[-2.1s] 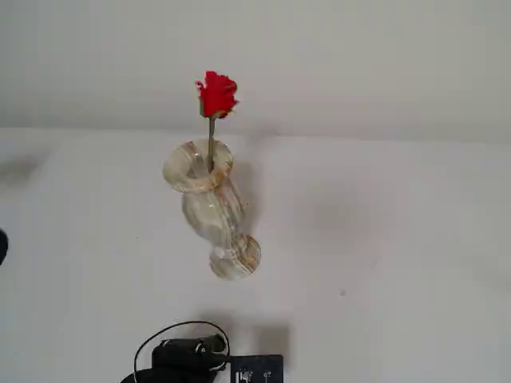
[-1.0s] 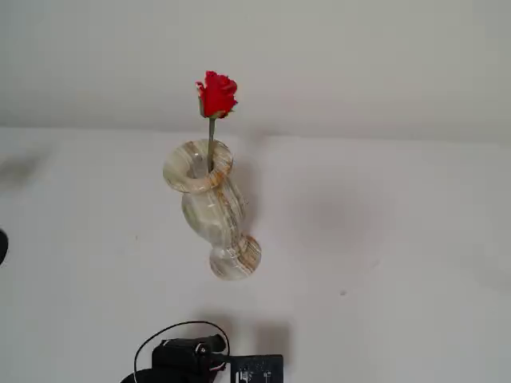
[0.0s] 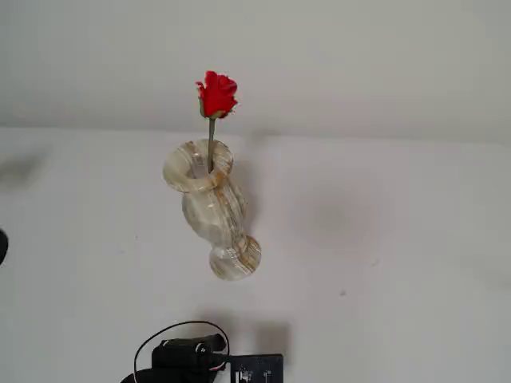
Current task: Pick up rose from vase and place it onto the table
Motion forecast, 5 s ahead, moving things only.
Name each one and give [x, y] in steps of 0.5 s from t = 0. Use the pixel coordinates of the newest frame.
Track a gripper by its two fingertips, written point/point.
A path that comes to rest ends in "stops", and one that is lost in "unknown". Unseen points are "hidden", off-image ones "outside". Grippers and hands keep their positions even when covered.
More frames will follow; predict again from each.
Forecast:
red rose with green stem: [213, 129] [213, 129] [213, 129] [213, 129] [216, 124] [226, 116] [267, 124] [304, 238] [297, 313] [313, 295] [315, 290]
black robot gripper: [220, 345]/[217, 338] [210, 326]/[200, 318] [184, 236]/[145, 230] [220, 152]/[177, 143] [236, 115]/[206, 108] [255, 81]/[239, 79] [314, 63]/[291, 63] [356, 218]/[337, 214] [322, 304]/[309, 300] [326, 287]/[312, 282] [334, 280]/[314, 274]

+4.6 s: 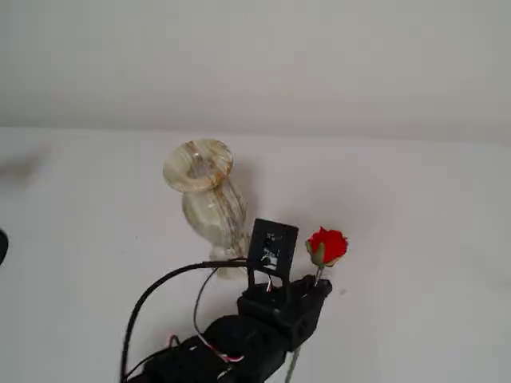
red rose with green stem: [316, 292] [315, 290] [320, 291] [330, 294] stops
black robot gripper: [327, 284]/[312, 278] [336, 279]/[314, 273] [343, 271]/[312, 265] [326, 256]/[293, 249] [273, 262]/[255, 254] [216, 307]/[208, 302] [228, 349]/[225, 343] stops

